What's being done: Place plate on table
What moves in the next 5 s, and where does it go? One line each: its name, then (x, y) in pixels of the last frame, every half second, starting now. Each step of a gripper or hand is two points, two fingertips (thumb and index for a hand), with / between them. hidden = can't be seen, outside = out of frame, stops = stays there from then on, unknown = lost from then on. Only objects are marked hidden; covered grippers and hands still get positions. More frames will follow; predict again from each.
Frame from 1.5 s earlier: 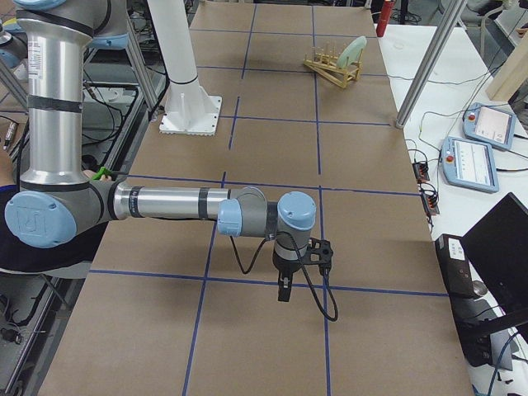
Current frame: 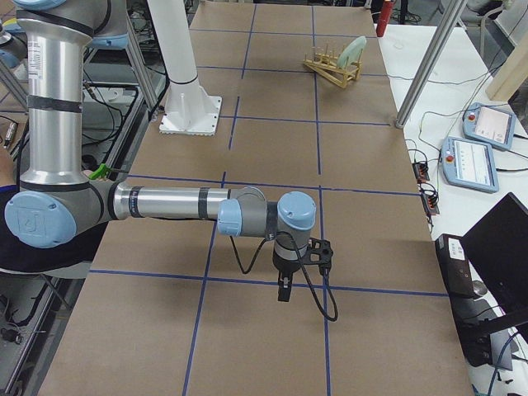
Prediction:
robot's left gripper: outside outside (342, 29)/(351, 23) (345, 38)/(353, 32) (349, 36)/(358, 31) (354, 38)/(363, 34) (352, 42)/(361, 39) (352, 45)/(360, 42) (353, 47)/(358, 45) (355, 44)/(358, 43) (356, 40)/(357, 40)

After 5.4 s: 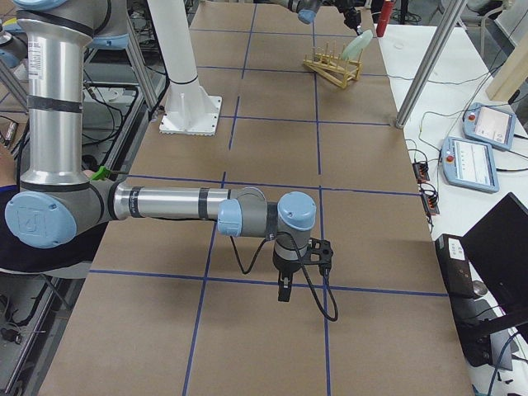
pale green plate: (356, 45) (359, 29) (348, 29) (334, 30) (316, 56) (307, 66) (298, 73) (290, 80) (283, 87) stops
green-handled tool: (101, 173) (101, 173) (104, 170) (109, 166) (88, 147) hidden hidden hidden hidden hidden (89, 154)
human hand: (102, 177)/(108, 179) (102, 177)/(108, 179) (103, 171)/(111, 174) (104, 165)/(115, 168) (88, 151)/(92, 144) (84, 145)/(87, 137) (84, 141)/(86, 134) (83, 142)/(85, 136) (81, 151)/(82, 147) (81, 155)/(83, 151) (83, 156)/(86, 152)
robot's left gripper: (357, 38)/(357, 38) (360, 20)/(360, 20) (355, 1)/(355, 1) (338, 18)/(338, 18) (314, 55)/(314, 55) (302, 68)/(302, 68) (289, 77)/(289, 77) (278, 83)/(278, 84) (281, 72)/(279, 83) (313, 36)/(311, 48) outside/(329, 10)

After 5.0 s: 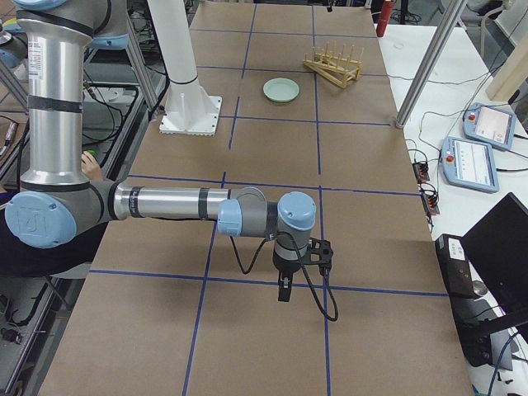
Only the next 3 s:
human hand: (83, 156)/(86, 152) (82, 157)/(84, 152) (82, 158)/(84, 154) (82, 160)/(84, 156) (82, 162)/(84, 159) (82, 166)/(85, 162) (82, 168)/(85, 165)
robot's left gripper: outside/(329, 10) outside/(325, 1) outside/(304, 5) outside/(300, 6) outside/(295, 7) stops

